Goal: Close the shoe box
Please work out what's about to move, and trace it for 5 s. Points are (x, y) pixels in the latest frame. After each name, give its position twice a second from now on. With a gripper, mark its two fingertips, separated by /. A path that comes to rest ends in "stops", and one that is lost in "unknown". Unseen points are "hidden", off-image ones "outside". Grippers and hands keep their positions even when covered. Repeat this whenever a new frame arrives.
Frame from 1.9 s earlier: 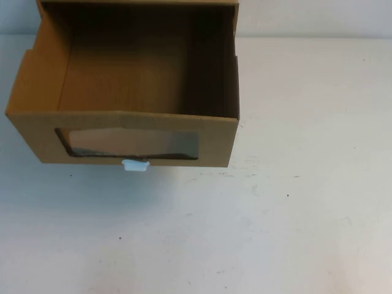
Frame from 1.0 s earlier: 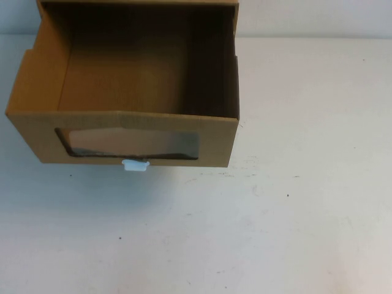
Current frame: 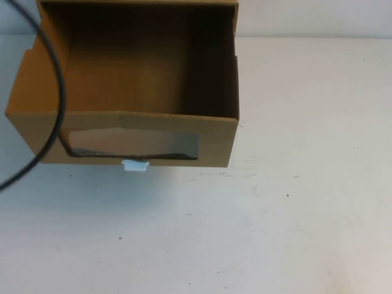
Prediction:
brown cardboard shoe box drawer: (129, 88) (129, 88) (129, 88) (129, 88) (129, 88) (129, 88) (129, 88) (130, 84) (134, 73) (138, 58) (140, 49)
right gripper: outside outside outside outside outside outside outside (136, 136)/(139, 129) (141, 91)/(143, 85) (149, 53)/(152, 46) (145, 44)/(149, 37)

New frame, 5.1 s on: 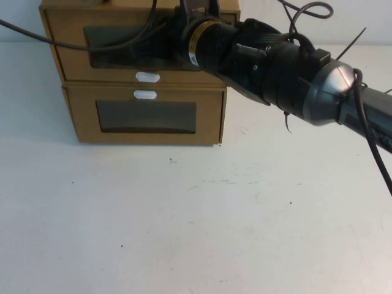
right gripper: (145, 43)/(148, 36) (153, 54)/(157, 47) (263, 71)/(271, 69) outside outside outside (372, 288)/(380, 277) outside outside outside outside

